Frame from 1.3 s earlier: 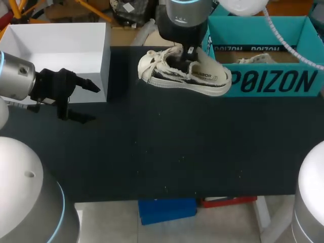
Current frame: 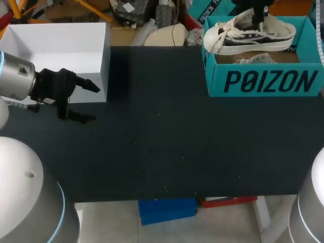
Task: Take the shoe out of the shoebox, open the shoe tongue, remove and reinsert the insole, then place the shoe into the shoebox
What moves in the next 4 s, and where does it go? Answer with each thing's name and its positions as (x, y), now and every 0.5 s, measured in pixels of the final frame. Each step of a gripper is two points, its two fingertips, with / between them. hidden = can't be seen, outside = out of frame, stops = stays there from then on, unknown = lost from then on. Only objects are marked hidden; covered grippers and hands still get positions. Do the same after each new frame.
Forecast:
black and white canvas sneaker: (250, 34) (255, 22) (255, 21) (257, 23) (259, 25) (259, 29) (256, 41) (253, 52) (253, 57)
robot's right gripper: (253, 25)/(253, 25) (260, 14)/(260, 14) (259, 13)/(259, 13) (259, 13)/(259, 13) (269, 17)/(269, 17) (263, 22)/(263, 22) (259, 35)/(259, 34) (257, 47)/(257, 47) (260, 49)/(261, 38)

